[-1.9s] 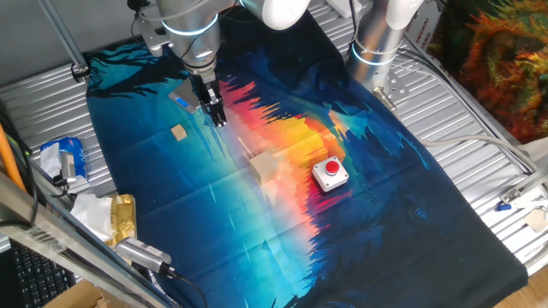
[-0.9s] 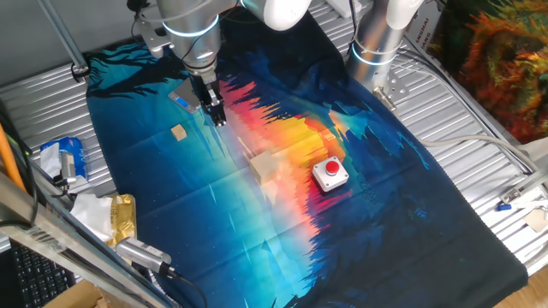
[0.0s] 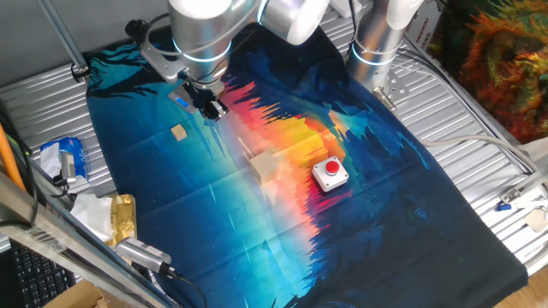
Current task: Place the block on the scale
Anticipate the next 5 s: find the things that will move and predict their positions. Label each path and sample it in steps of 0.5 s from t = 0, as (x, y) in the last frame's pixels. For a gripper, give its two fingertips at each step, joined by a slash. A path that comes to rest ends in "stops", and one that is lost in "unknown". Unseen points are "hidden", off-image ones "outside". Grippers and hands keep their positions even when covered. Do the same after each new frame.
gripper: (207, 117)/(204, 114) (197, 113)/(197, 113) (177, 107)/(177, 107) (172, 112)/(172, 112) (168, 113)/(168, 113) (162, 114)/(162, 114) (163, 119)/(163, 119) (165, 122)/(162, 119) (172, 130)/(160, 117) stops

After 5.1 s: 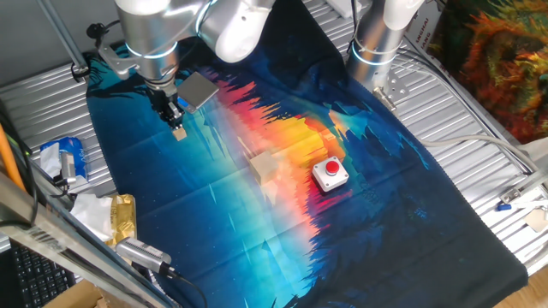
small wooden block: (179, 133) (179, 133) (179, 133) (179, 133) (179, 133) (179, 133) (179, 133) (179, 133) (180, 132) (180, 122) (181, 106)
gripper: (171, 128)/(163, 119) (172, 127)/(163, 118) (171, 128)/(163, 119) (172, 128)/(164, 119) (170, 132)/(162, 123) (174, 132)/(165, 122) (177, 137)/(166, 124) (179, 138)/(172, 129) (177, 135)/(173, 129) (177, 122)/(172, 116) (178, 107)/(173, 101)

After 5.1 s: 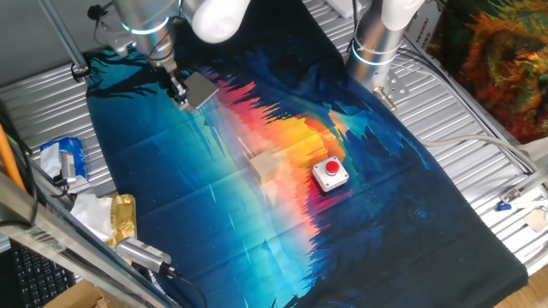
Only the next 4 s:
small wooden block: (181, 103) (183, 95) (185, 90) (186, 91) (189, 94) (192, 95) stops
gripper: (179, 104)/(173, 99) (181, 95)/(176, 90) (184, 89)/(178, 84) (182, 93)/(177, 88) (187, 96)/(182, 90) (192, 95)/(187, 90) (193, 95)/(187, 90) (195, 96)/(185, 87) (198, 96)/(180, 82)

